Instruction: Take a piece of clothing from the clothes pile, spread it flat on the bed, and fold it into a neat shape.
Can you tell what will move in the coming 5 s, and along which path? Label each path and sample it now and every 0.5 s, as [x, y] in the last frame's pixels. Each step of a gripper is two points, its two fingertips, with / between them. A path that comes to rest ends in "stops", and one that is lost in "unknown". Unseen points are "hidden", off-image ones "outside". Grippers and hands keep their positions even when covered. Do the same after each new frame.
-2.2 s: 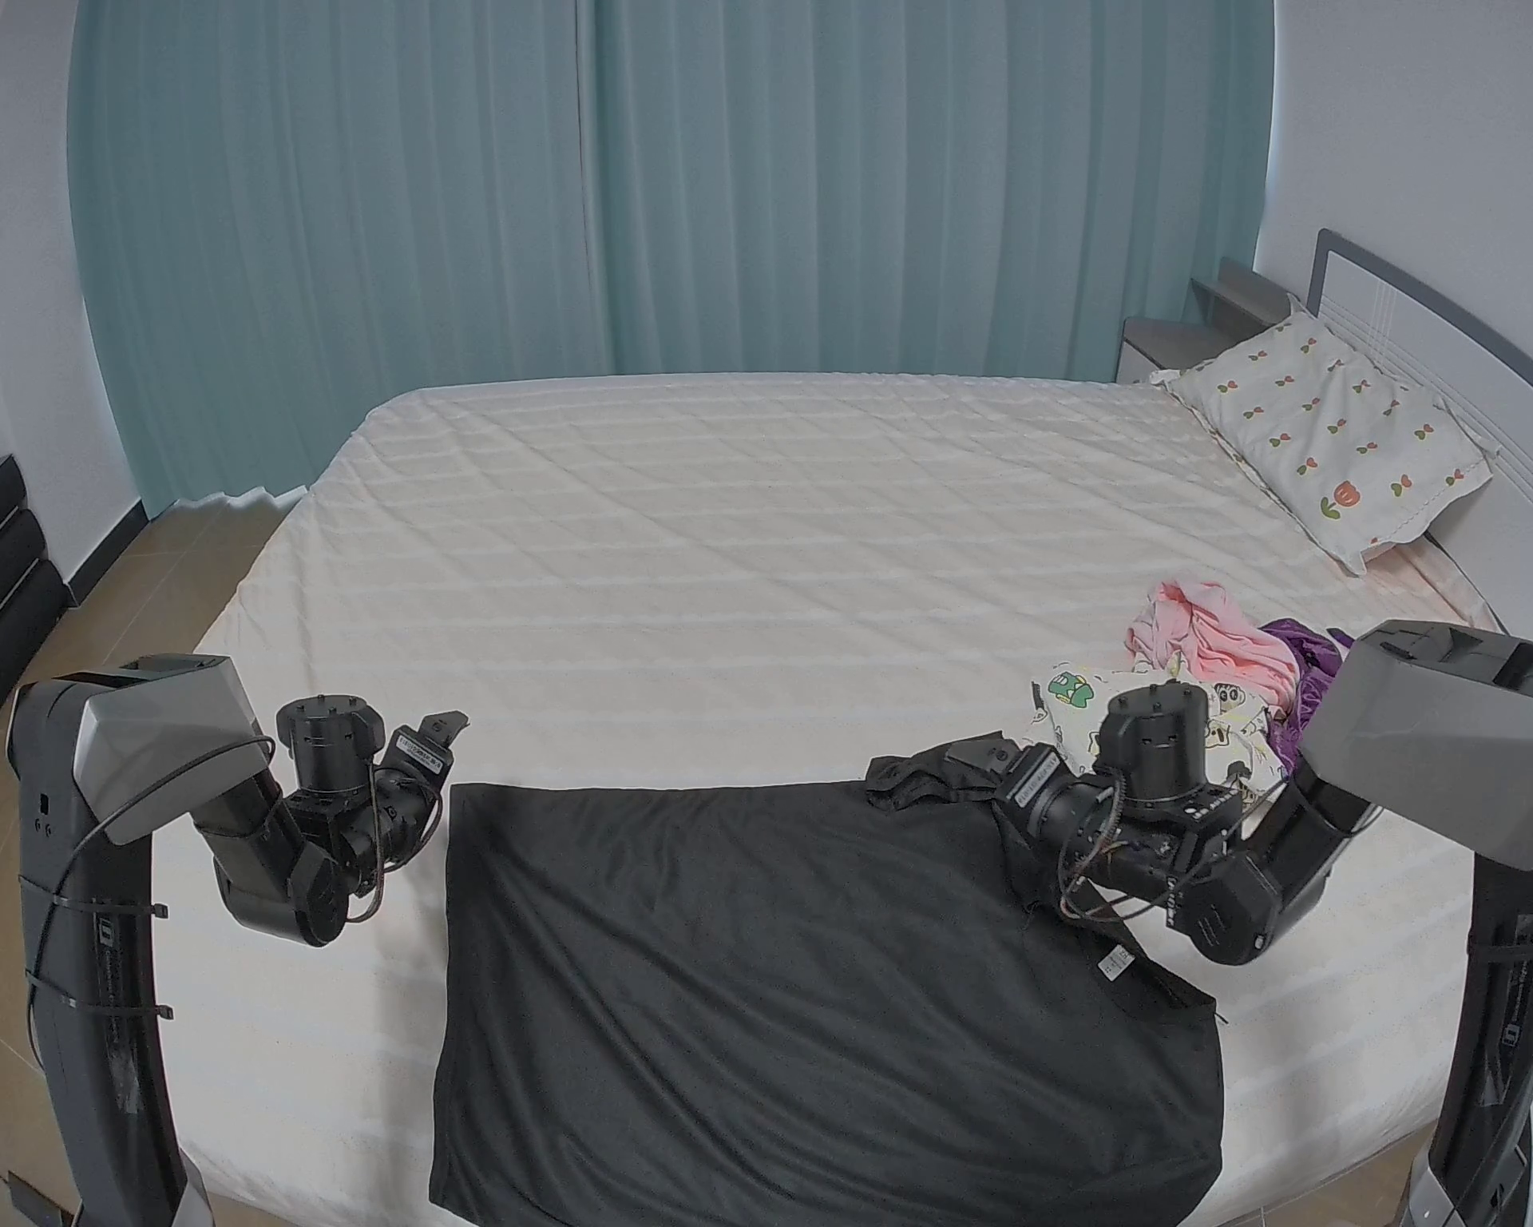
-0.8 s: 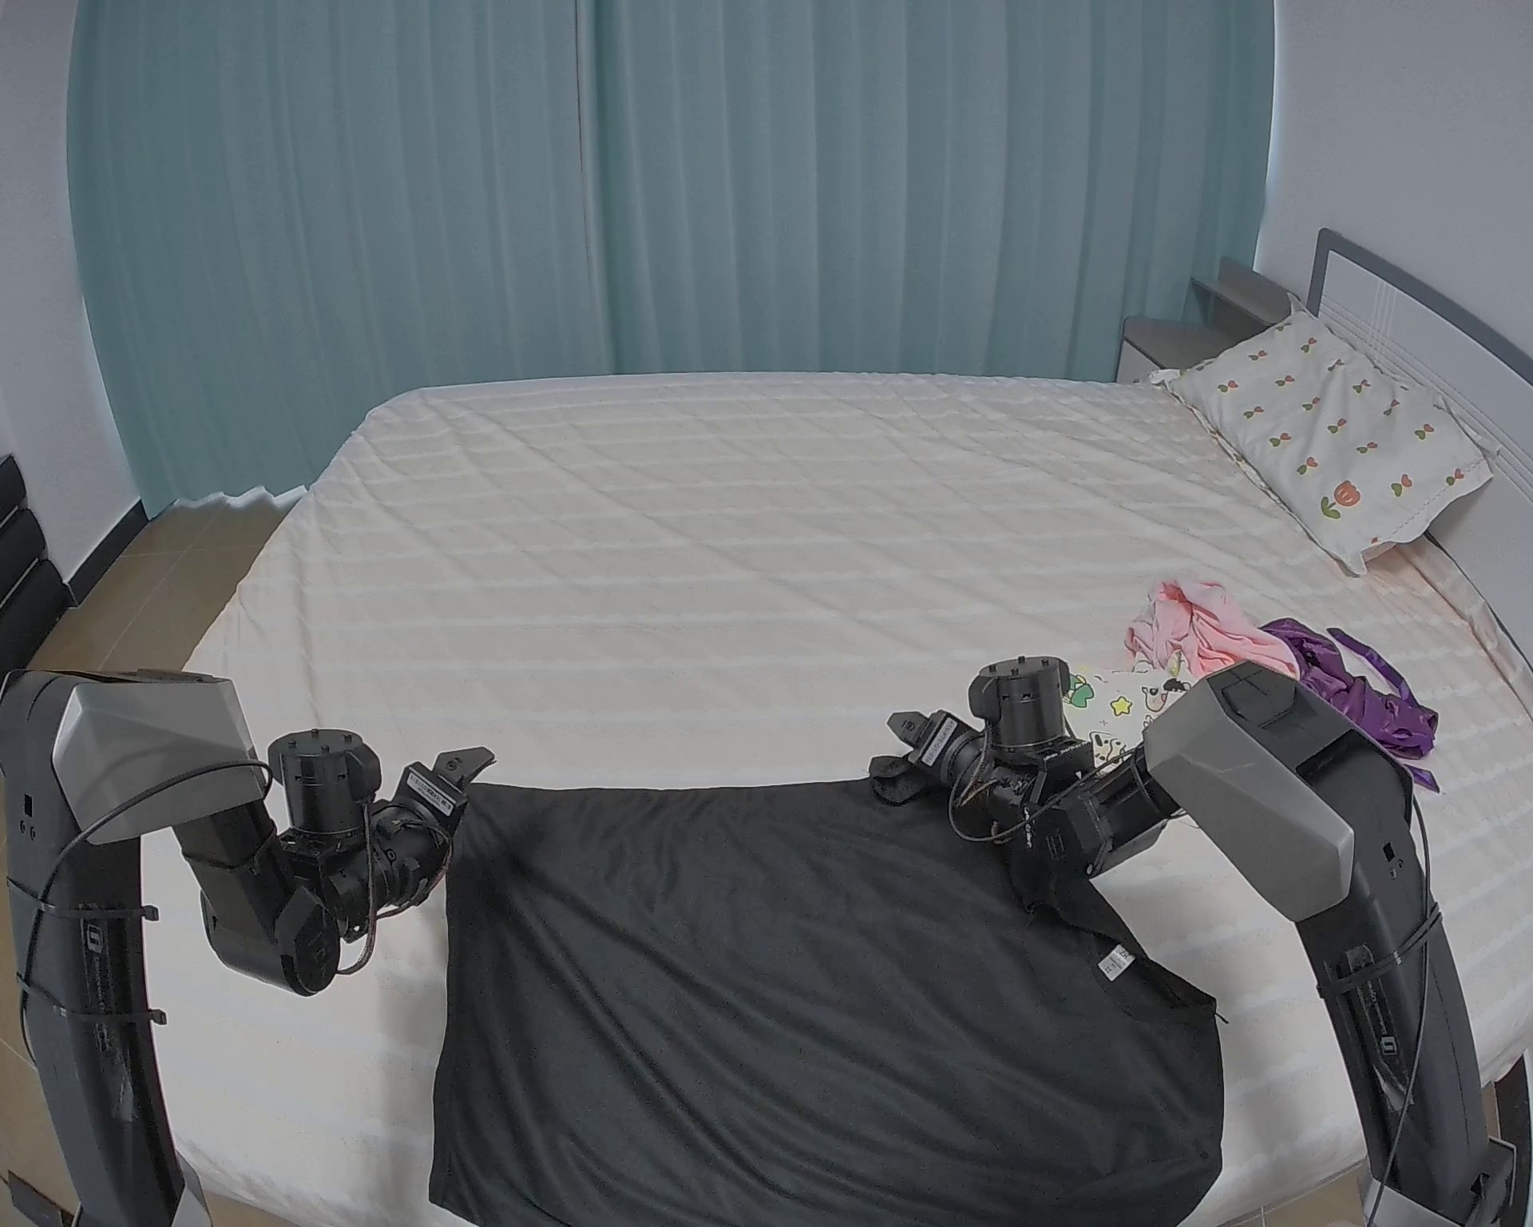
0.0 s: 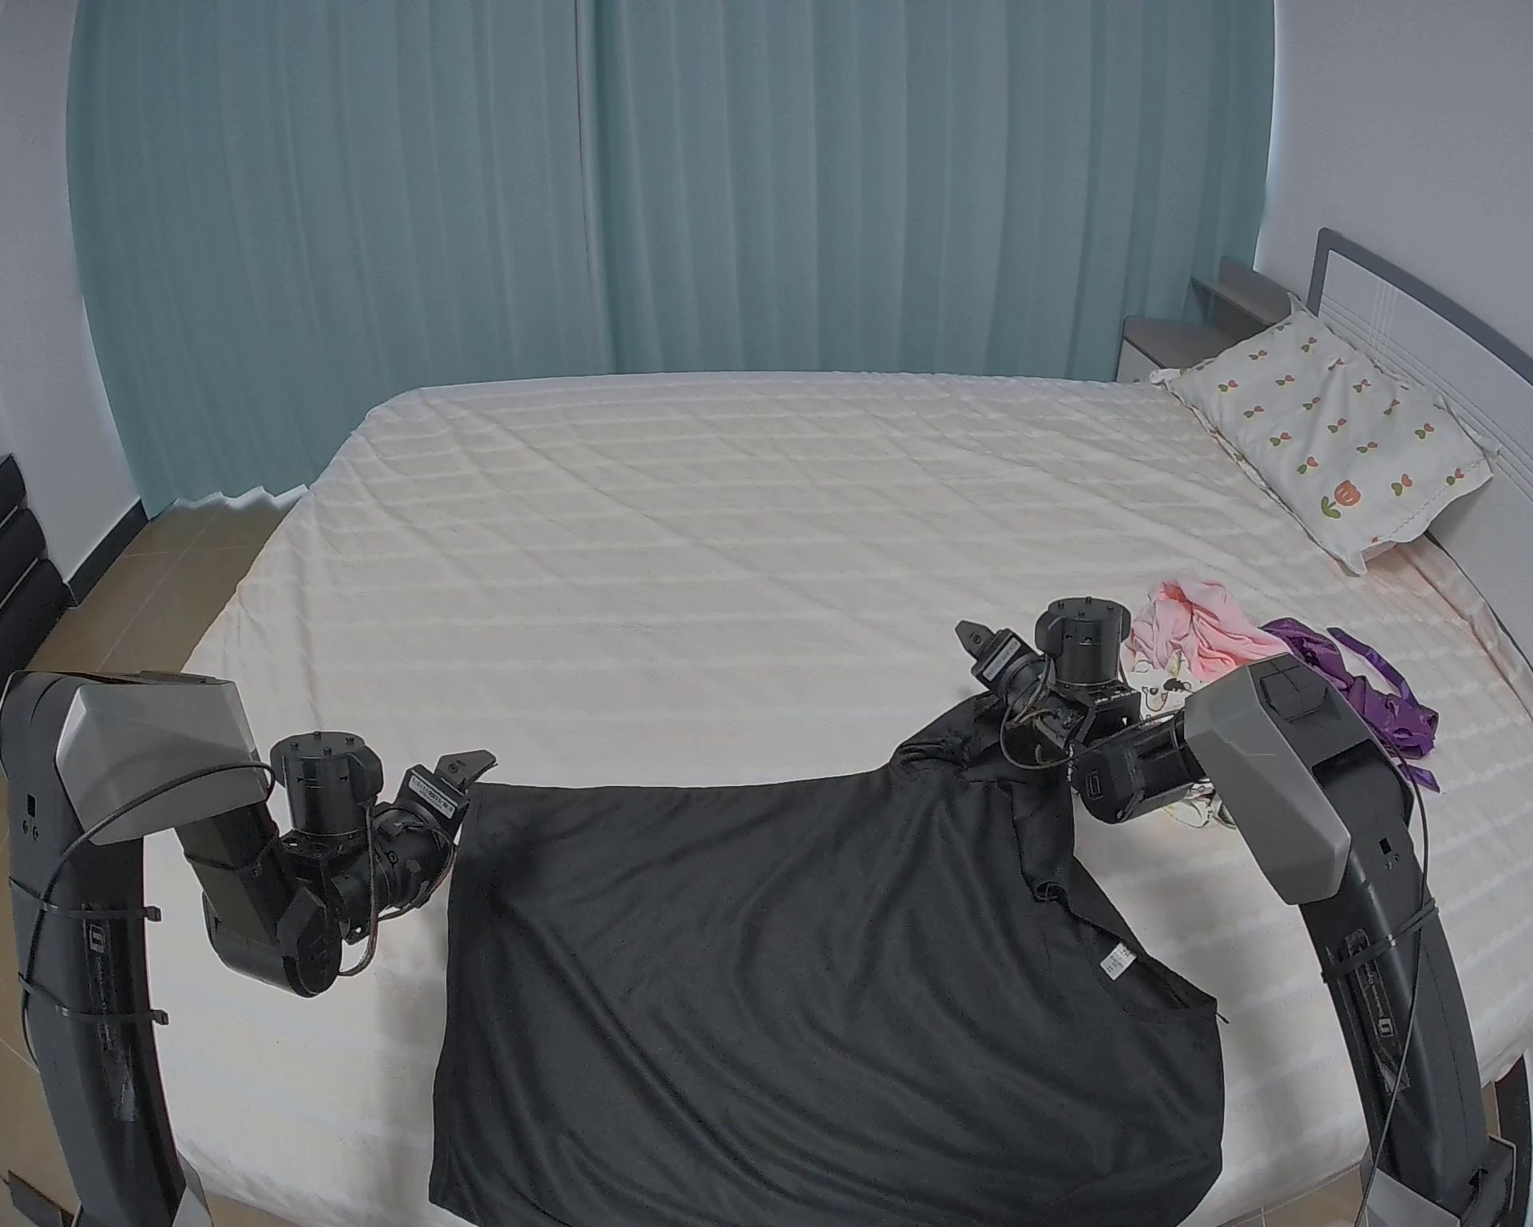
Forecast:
robot's right gripper: [965, 630]/[1026, 685] [956, 675]/[1021, 730] [909, 718]/[980, 767] [896, 572]/[954, 634] [920, 651]/[987, 701] [1030, 724]/[1099, 771] [1033, 765]/[1102, 810] [1036, 797]/[1072, 818] [1063, 781]/[1067, 783] [1060, 757]/[1091, 778] [1069, 751]/[1130, 797]

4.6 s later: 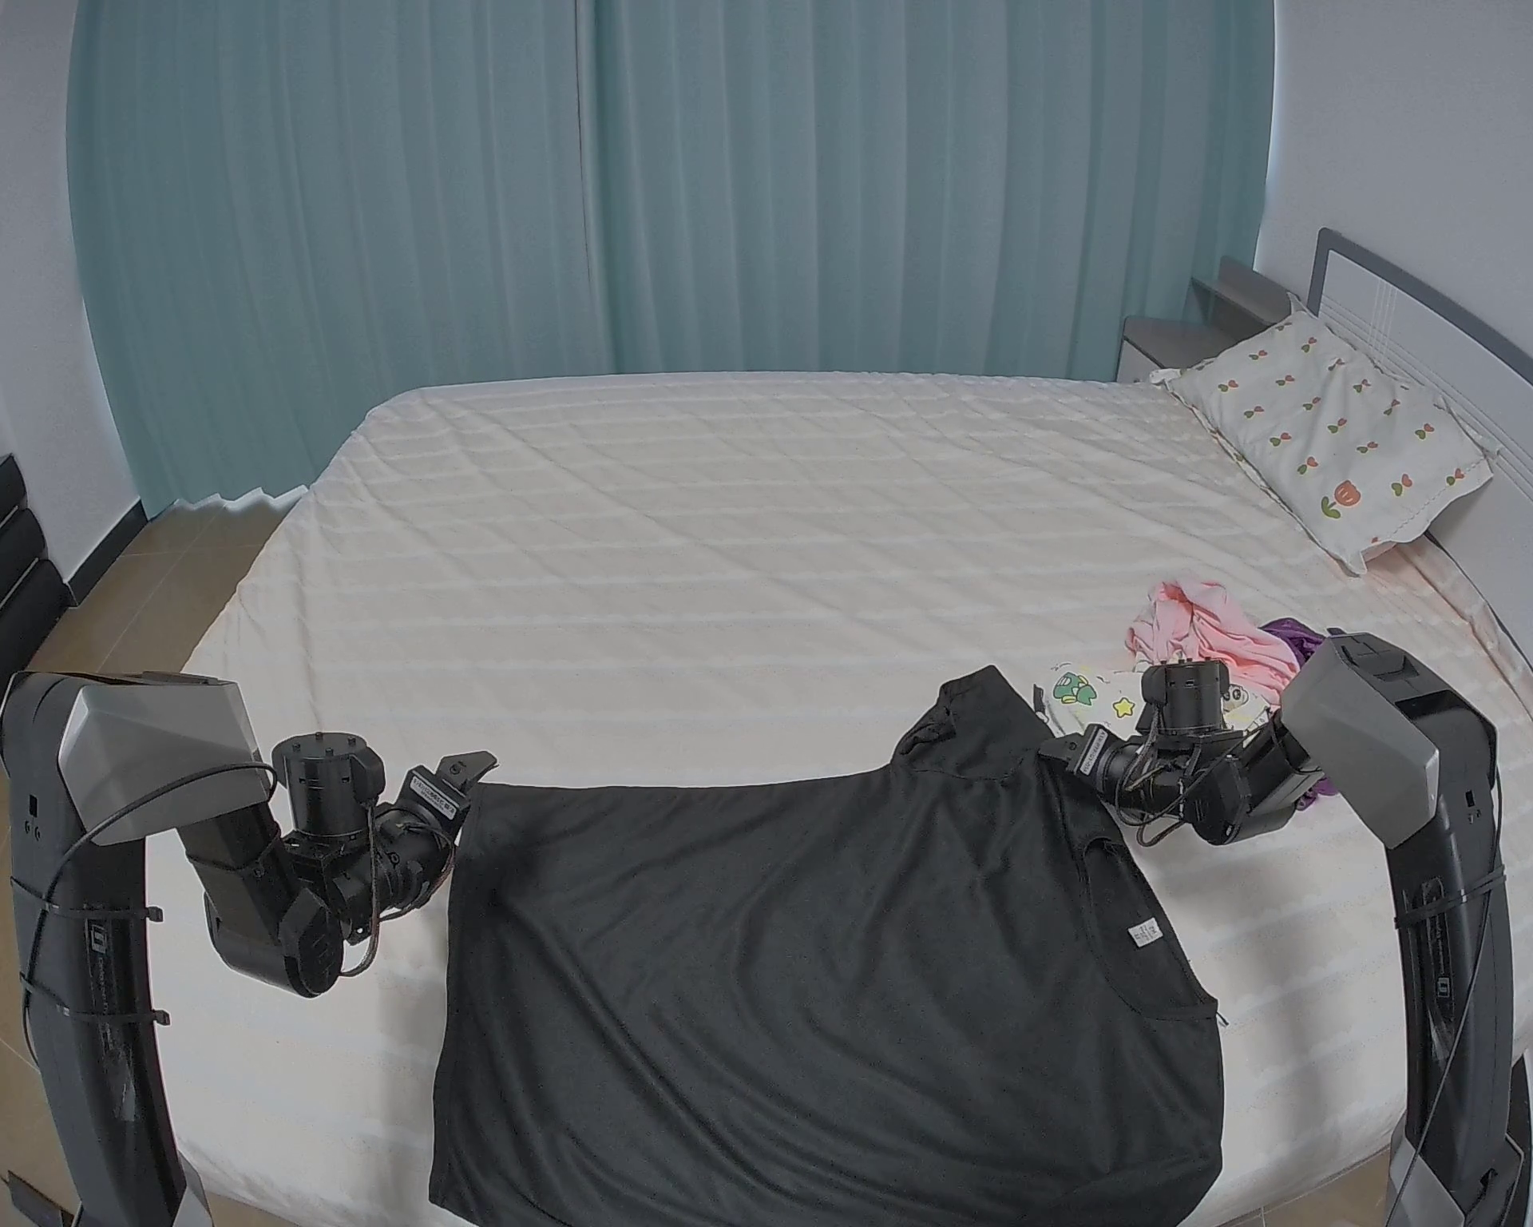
black T-shirt: [826, 997] [829, 997] [829, 997] [829, 940] [829, 884] [829, 839] stops
robot's left gripper: [453, 844]/[491, 761] [453, 845]/[491, 762] [455, 847]/[494, 765] [460, 859]/[514, 786] [451, 964]/[519, 900] [461, 1012]/[541, 958] [462, 1006]/[548, 963] [490, 989]/[495, 986] [496, 1008]/[501, 1005] stops
robot's right gripper: [1052, 748]/[1105, 785] [1073, 750]/[1134, 797] [1086, 780]/[1150, 826] [1133, 829]/[1197, 877] [1151, 873]/[1207, 929] [1142, 900]/[1196, 955] [1137, 915]/[1190, 970] [1136, 916]/[1189, 971] [1134, 922]/[1188, 974] [1118, 909]/[1176, 954] [1105, 900]/[1166, 942]

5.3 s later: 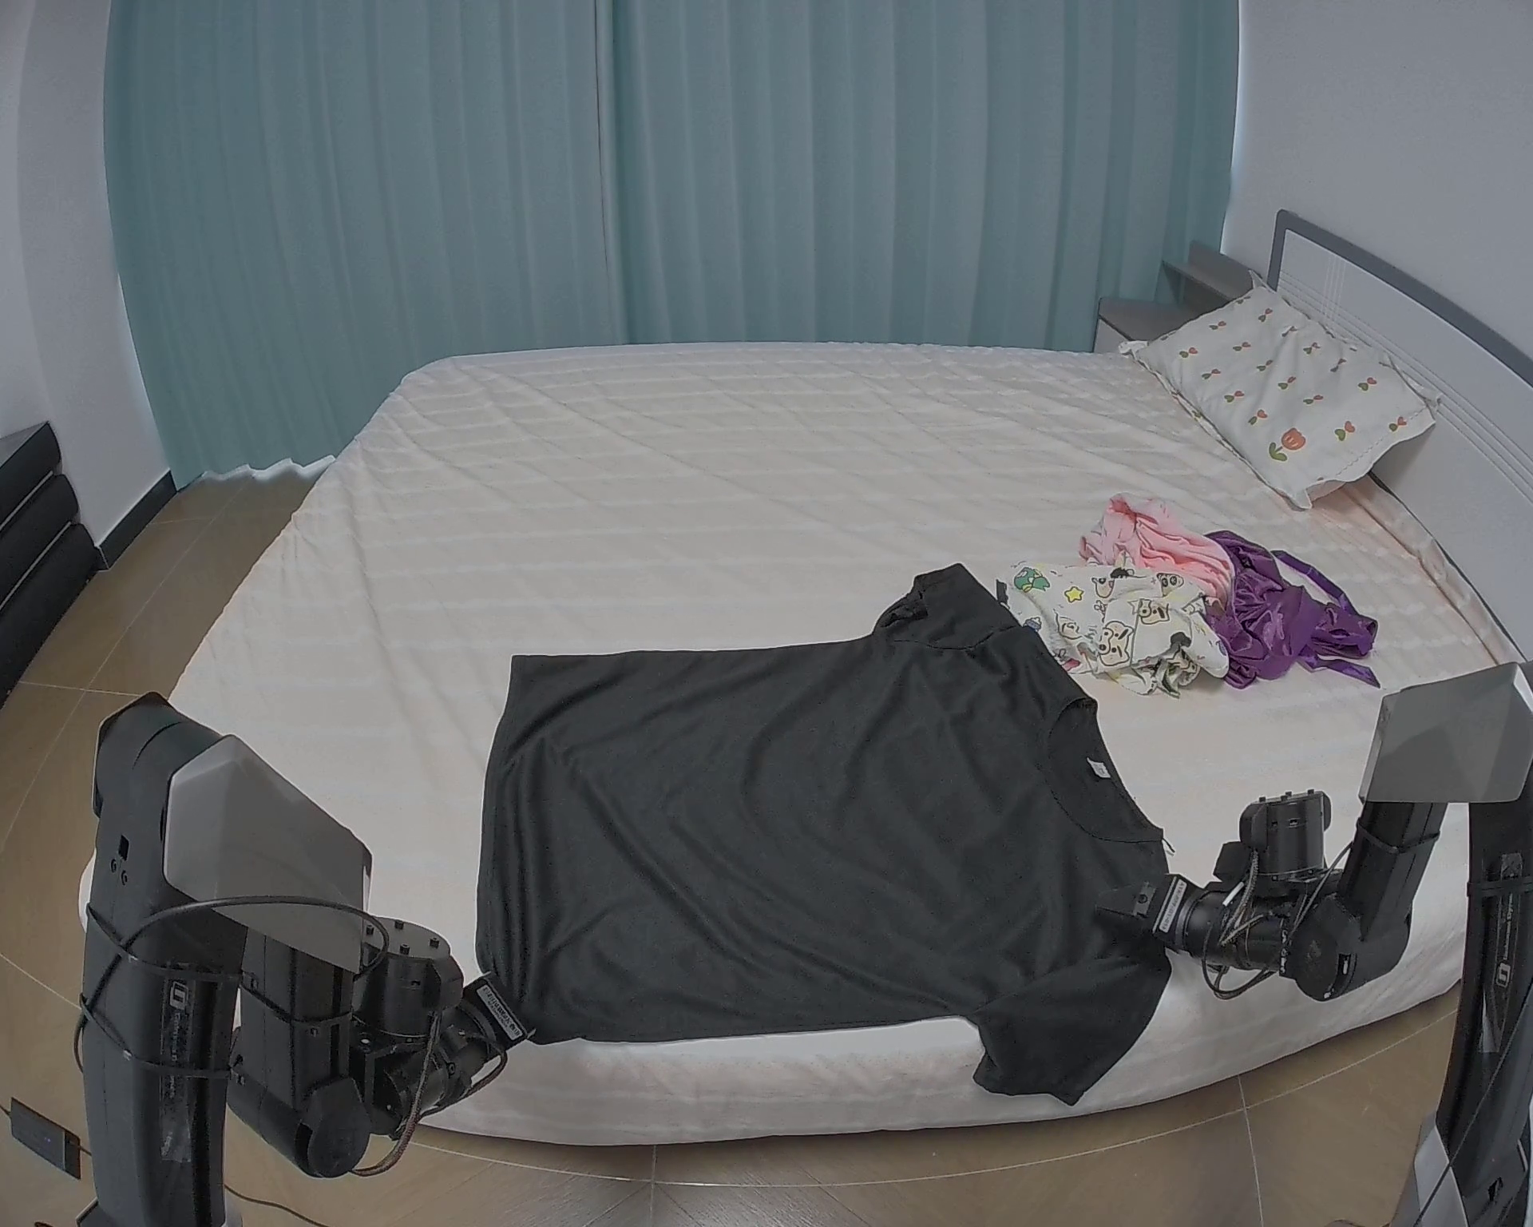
robot's left gripper: [503, 1005]/[508, 1002] [503, 1005]/[507, 1002] [503, 1005]/[508, 1002] [503, 1005]/[508, 1002] [502, 1004]/[507, 1001] [502, 1002]/[506, 999] [501, 999]/[506, 996] [496, 998]/[501, 995] [480, 1008]/[485, 1006] [472, 1022]/[478, 1020] [468, 1045]/[474, 1043]
robot's right gripper: [1103, 898]/[1162, 932] [1125, 852]/[1129, 854] [1095, 796]/[1103, 801] [1103, 807]/[1165, 847] [1108, 927]/[1175, 958] [1087, 964]/[1155, 983] [1134, 990]/[1139, 991] [1173, 1037]/[1177, 1038] [1181, 1077]/[1186, 1077] [1183, 1106]/[1188, 1106] [1185, 1141]/[1191, 1140]

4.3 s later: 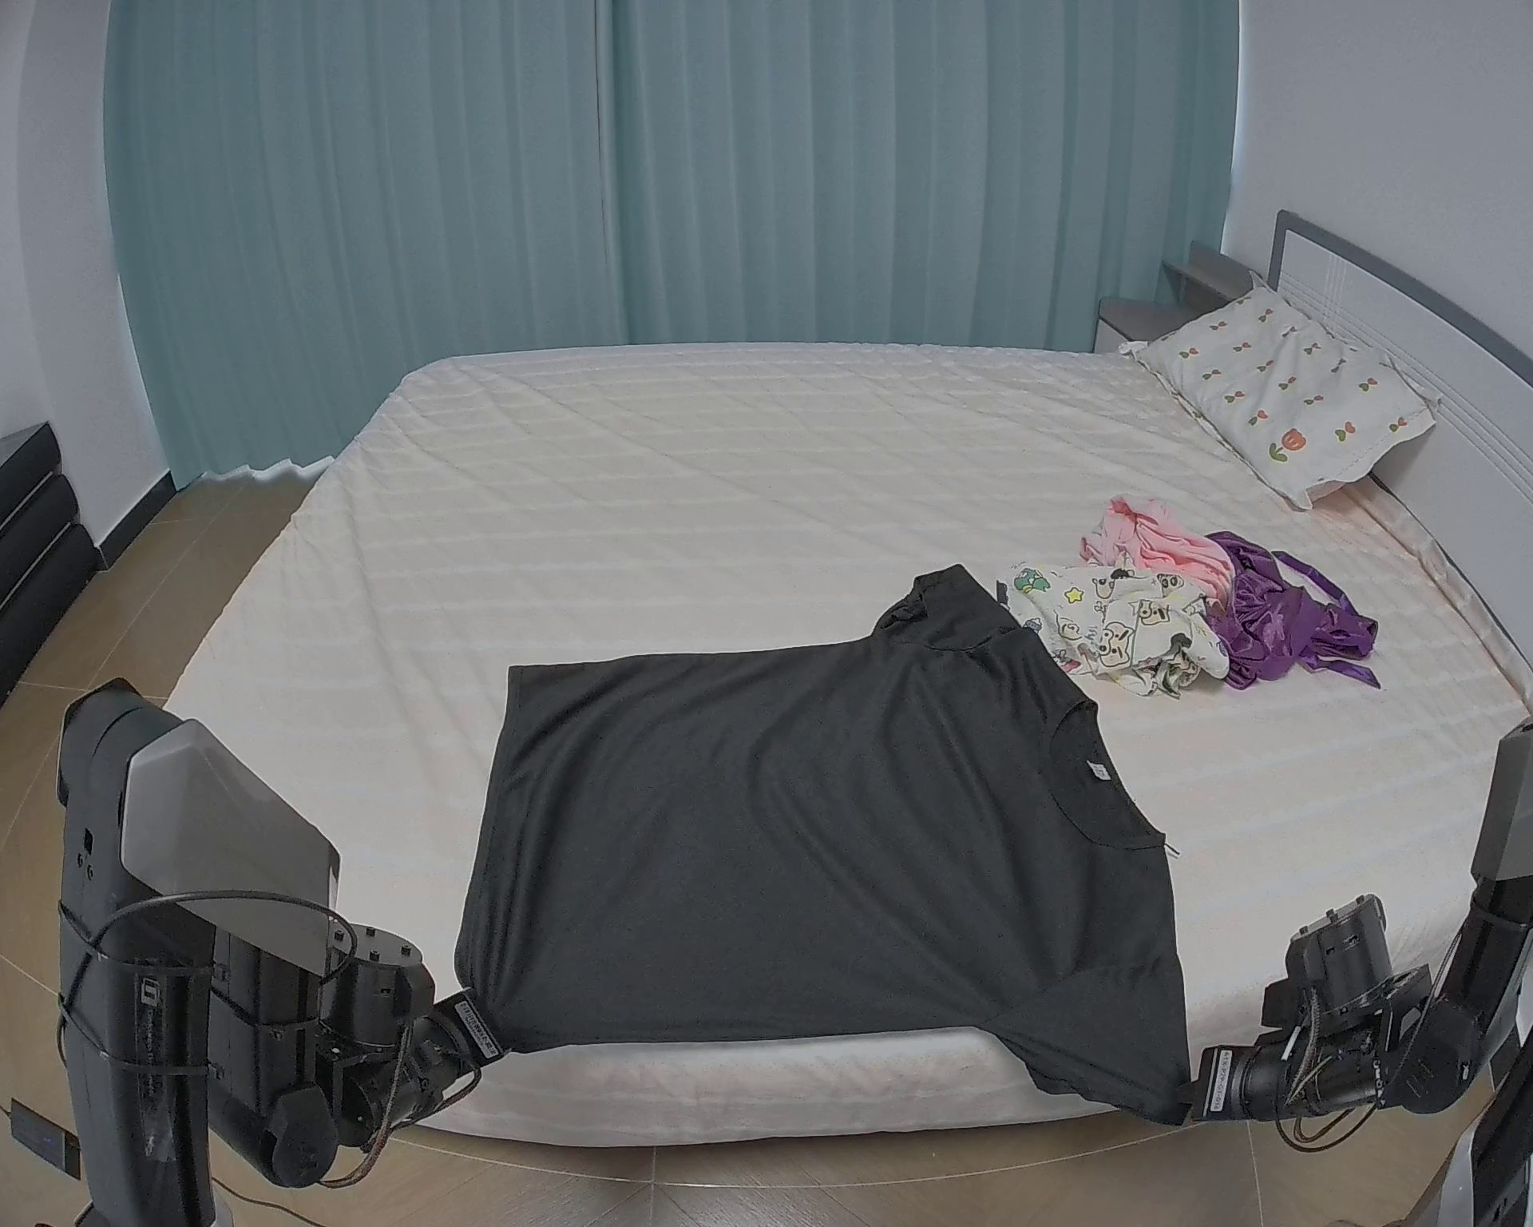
black T-shirt: [829, 848] [829, 862] [829, 876] [828, 880] [826, 866] [825, 847] [822, 839] [824, 815] [820, 818] [817, 824] [824, 810]
robot's left gripper: [476, 1018]/[481, 1015] [469, 1033]/[474, 1031] [467, 1047]/[473, 1046] [465, 1065]/[471, 1064] [458, 994]/[464, 993] [457, 987]/[463, 985] [470, 958]/[476, 956] [469, 904]/[474, 900] [459, 934]/[464, 931] [443, 979]/[449, 977] [457, 918]/[463, 915]
robot's right gripper: [1182, 1093]/[1187, 1093] [1182, 1125]/[1187, 1125] [1186, 1135]/[1191, 1134] [1196, 1106]/[1201, 1106] [1193, 1030]/[1198, 1031] [1178, 923]/[1184, 924] [1153, 854]/[1158, 855] [1132, 783]/[1137, 784] [1148, 765]/[1153, 767] [1195, 833]/[1200, 834] [1169, 767]/[1174, 769]

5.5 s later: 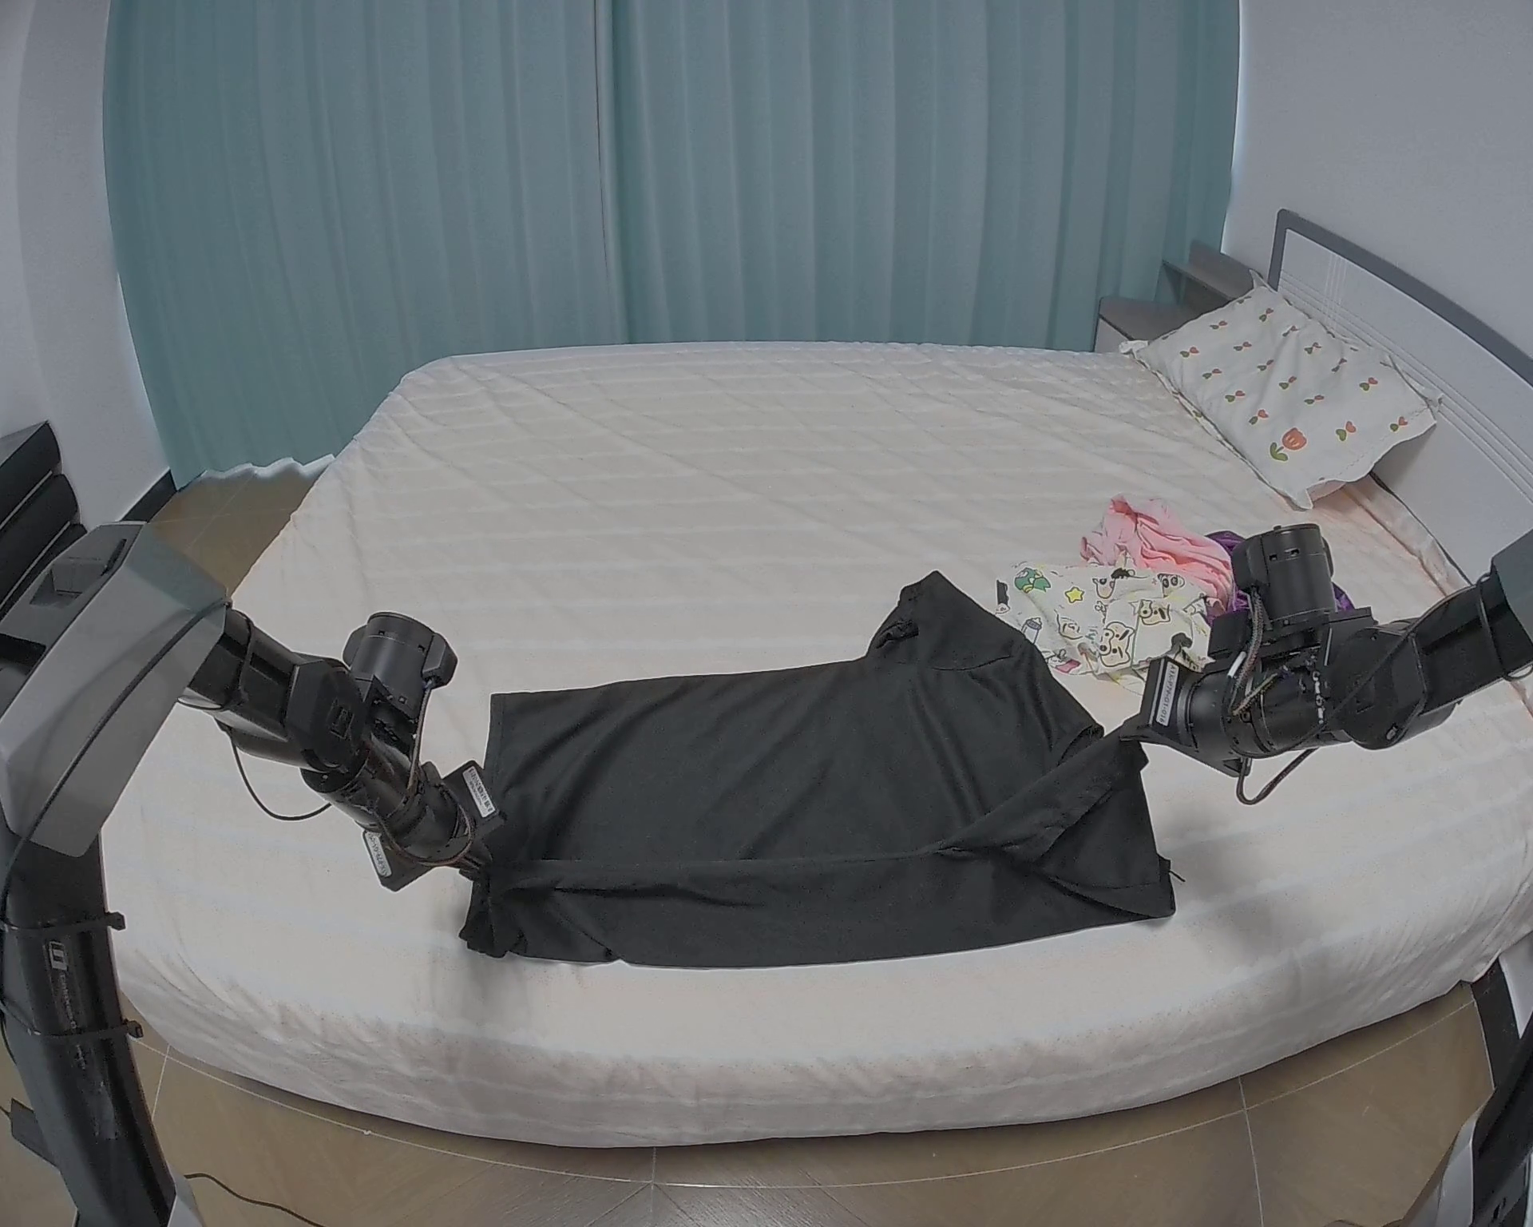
robot's left gripper: [481, 862]/[486, 859] [496, 846]/[501, 842] [461, 863]/[534, 793] [456, 876]/[517, 790] [476, 902]/[527, 807] stops
robot's right gripper: [1124, 729]/[1129, 732] [1099, 714]/[1104, 717] [1052, 723]/[1121, 787] [1031, 767]/[1096, 838] [1016, 777]/[1079, 847] [1038, 821]/[1043, 826] [1054, 813]/[1058, 817] [1060, 801]/[1065, 805] [1074, 876]/[1085, 884] [1041, 863]/[1132, 924] [1053, 816]/[1128, 887]

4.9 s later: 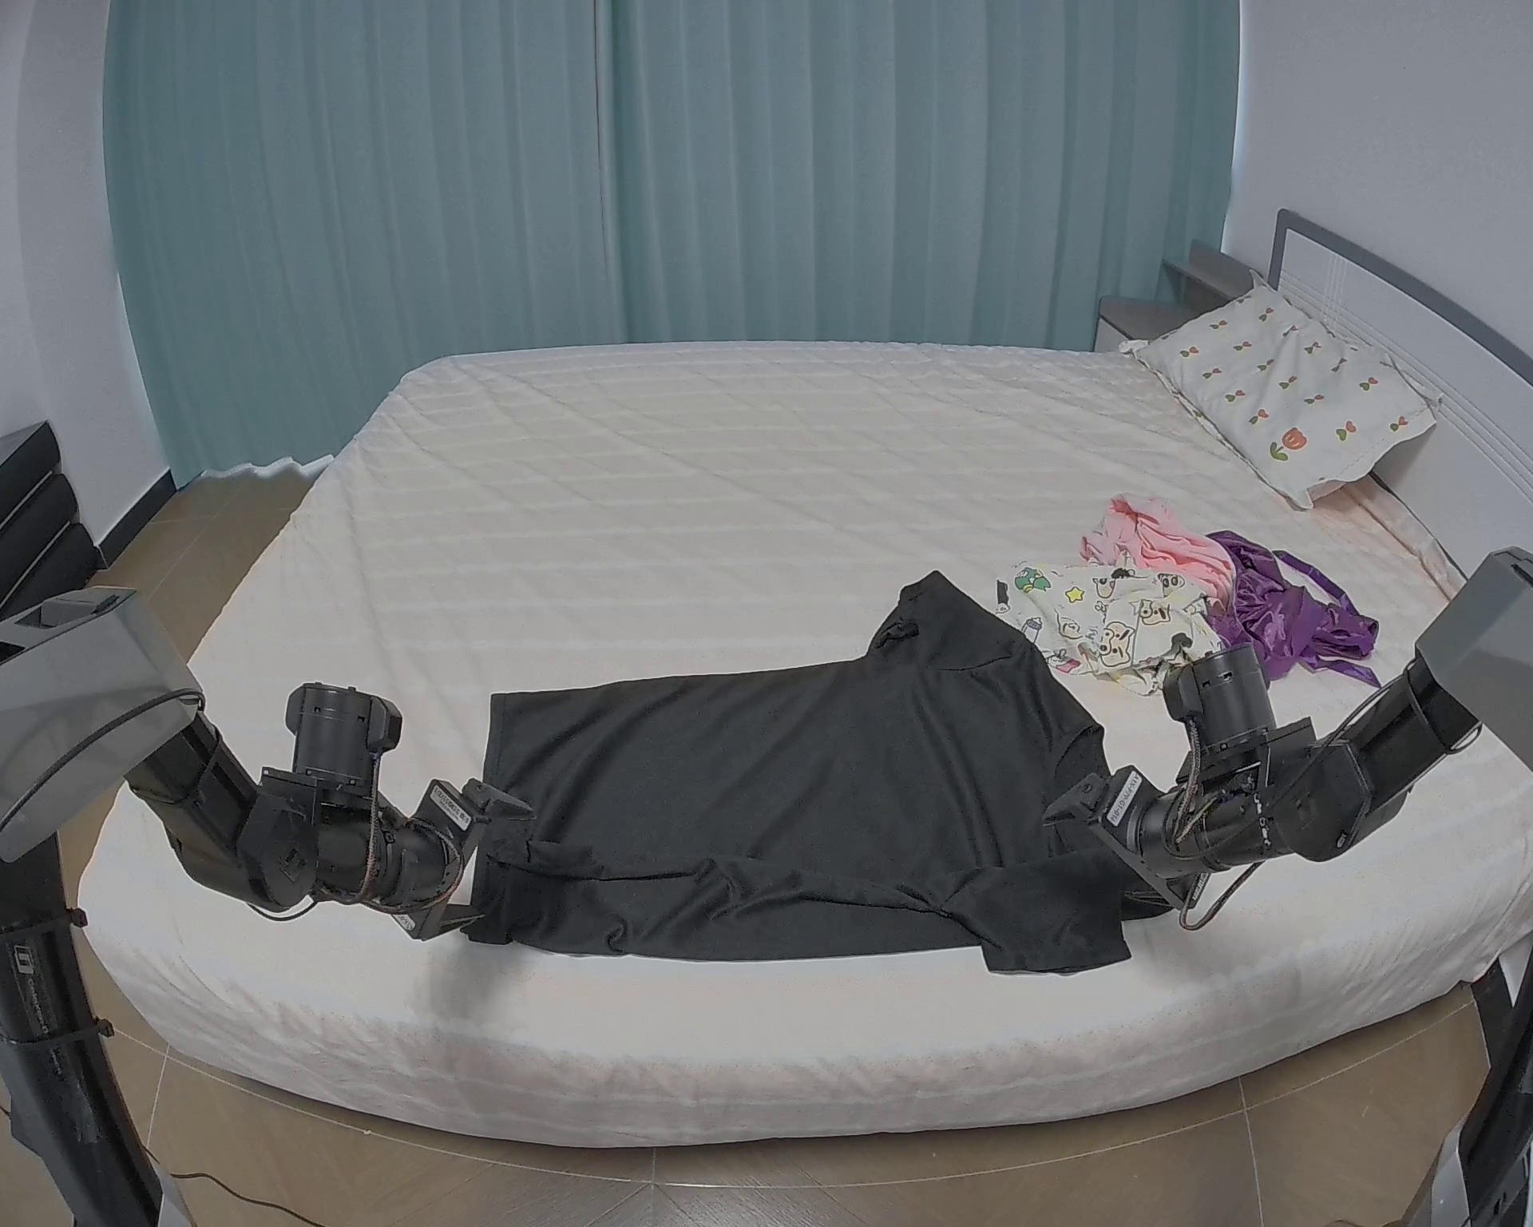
black T-shirt: [826, 805] [826, 812] [830, 878] [831, 901] stops
robot's left gripper: [477, 910]/[529, 816] [478, 907]/[527, 812] [476, 918]/[531, 828] [448, 976]/[534, 914] [459, 969]/[542, 916] [485, 933]/[490, 930] [483, 924]/[488, 920] [484, 930]/[488, 926] stops
robot's right gripper: [1052, 816]/[1129, 886] [1053, 816]/[1117, 887] [1065, 849]/[1127, 917] [1064, 853]/[1126, 920] [1065, 853]/[1127, 920] [1066, 853]/[1128, 920] [1072, 846]/[1141, 897] [1058, 905]/[1132, 910] [1069, 951]/[1134, 945] [1077, 966]/[1133, 955] [1118, 955]/[1122, 954]

